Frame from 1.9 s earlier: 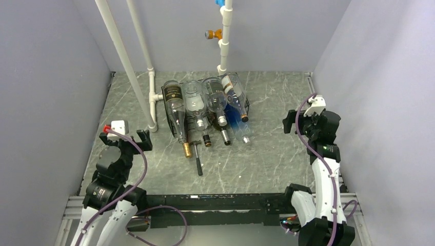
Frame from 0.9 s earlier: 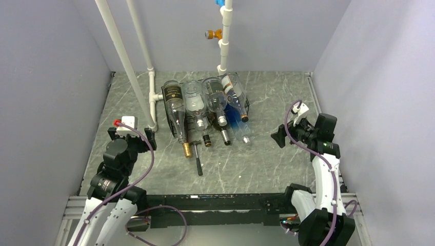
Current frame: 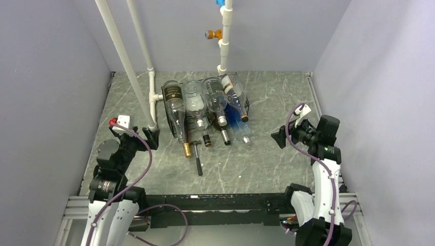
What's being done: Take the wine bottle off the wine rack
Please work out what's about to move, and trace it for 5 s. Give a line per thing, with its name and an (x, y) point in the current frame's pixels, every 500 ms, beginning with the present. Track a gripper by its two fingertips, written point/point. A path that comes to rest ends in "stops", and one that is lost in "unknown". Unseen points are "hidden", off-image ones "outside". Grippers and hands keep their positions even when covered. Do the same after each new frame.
clear wine bottle with dark label: (175, 108) (175, 108) (175, 108) (175, 108) (175, 108) (175, 108) (175, 108) (175, 109) (174, 110) (167, 109) (163, 108)
robot's left gripper: (138, 127)/(158, 129) (151, 133)/(168, 134) (158, 134)/(178, 135) (163, 127)/(183, 123) (167, 127)/(186, 122) (169, 128)/(186, 125) (172, 127)/(186, 124) (176, 127)/(184, 125) (173, 129)/(181, 127) (168, 129)/(177, 128) (164, 131)/(172, 129)

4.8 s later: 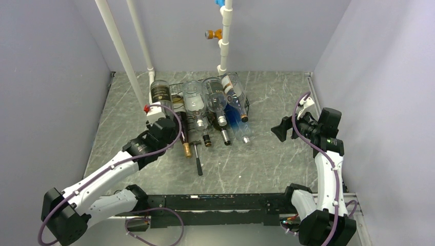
clear wine bottle with dark label: (163, 108) (163, 109) (166, 110) (171, 111) (176, 110) (184, 106) (197, 105) (220, 106) (236, 111) (248, 115) (255, 119)
robot's left gripper: (164, 130)/(173, 128) (164, 131)/(173, 129) (167, 132)/(175, 129) (171, 133)/(180, 131) (175, 132)/(184, 131) (184, 129)/(192, 128) (194, 128)/(203, 128) (215, 128)/(223, 129) (231, 130)/(239, 131) (240, 136)/(248, 138) (245, 139)/(252, 141)
robot's right gripper: (272, 128)/(287, 120) (272, 128)/(288, 120) (272, 128)/(287, 120) (272, 128)/(287, 120) (272, 128)/(287, 120) (272, 128)/(287, 120) (272, 128)/(287, 120) (271, 129)/(286, 120) (272, 130)/(287, 120) (275, 132)/(290, 120) (277, 138)/(292, 123)

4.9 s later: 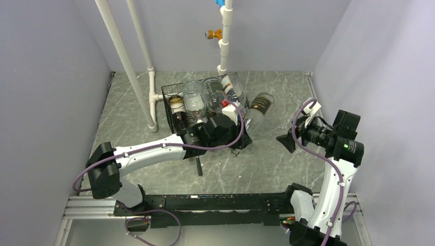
clear wine bottle with dark label: (254, 118) (260, 126) (256, 140) (257, 149) stops
robot's left gripper: (244, 138)/(251, 140) (247, 146)/(255, 149) (242, 159)/(250, 161) (243, 167)/(251, 168) (246, 170)/(254, 170) (247, 169)/(255, 168) (248, 168)/(255, 167) (246, 166)/(257, 164) (242, 164)/(254, 164) (239, 161)/(249, 166) (239, 159)/(248, 178)
robot's right gripper: (277, 137)/(292, 122) (278, 149)/(290, 128) (270, 163)/(274, 139) (263, 168)/(261, 144) (257, 168)/(253, 146) (253, 168)/(249, 147) (252, 166)/(248, 147) stops

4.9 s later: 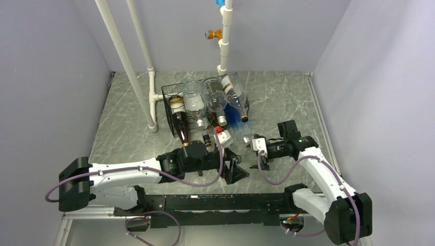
clear wine bottle with dark label: (254, 149) (254, 149) (254, 149) (254, 149) (255, 150) (259, 151) (261, 151) (267, 147) (274, 138) (280, 106) (269, 89)
robot's left gripper: (239, 158)/(249, 174) (236, 150)/(248, 169) (239, 149)/(246, 159) (241, 152)/(246, 158) (247, 148)/(252, 155) (253, 145)/(257, 152) (253, 143)/(258, 151) (245, 137)/(257, 157) (218, 139)/(231, 158) (204, 136)/(220, 153) (198, 128)/(215, 141)
robot's right gripper: (250, 167)/(247, 148) (250, 168)/(247, 149) (250, 168)/(248, 149) (251, 168)/(248, 149) (250, 167)/(248, 147) (249, 161)/(248, 142) (249, 157)/(248, 146) (254, 151)/(255, 140) (269, 126)/(274, 119) (278, 91)/(284, 88) (259, 71)/(265, 67)

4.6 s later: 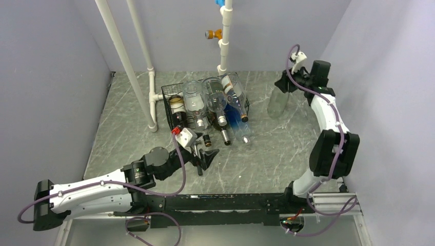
clear wine bottle with dark label: (279, 97) (265, 85) (257, 78) stops
robot's left gripper: (202, 134)/(218, 149) (198, 125)/(215, 138) (197, 123)/(214, 134) (200, 123)/(216, 133) (196, 123)/(212, 130) (192, 123)/(210, 125) (185, 118)/(204, 115) (187, 114)/(204, 111) (189, 116)/(202, 115) stops
robot's right gripper: (275, 83)/(281, 79) (257, 66)/(263, 63) (251, 64)/(258, 60) (255, 62)/(270, 52) (269, 86)/(284, 74) (269, 121)/(283, 108) (271, 125)/(284, 112) stops

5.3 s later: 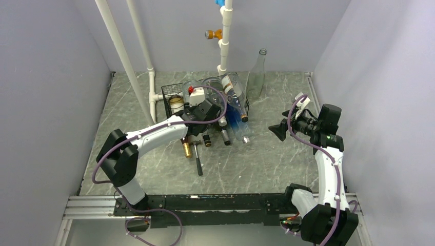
wide clear bottle with white label: (195, 102) (194, 102) (190, 103) (187, 102) (186, 102) (186, 103) (186, 105) (190, 108) (196, 110) (202, 110) (212, 113)
robot's left gripper: (192, 117)/(202, 116) (193, 117)/(200, 116) (185, 120)/(192, 120) (182, 120)/(189, 120) (181, 122)/(188, 122) (182, 123)/(189, 123) (183, 125)/(190, 125) (186, 127)/(192, 127) (193, 130)/(199, 130) (198, 130)/(204, 129) (206, 131)/(211, 131)

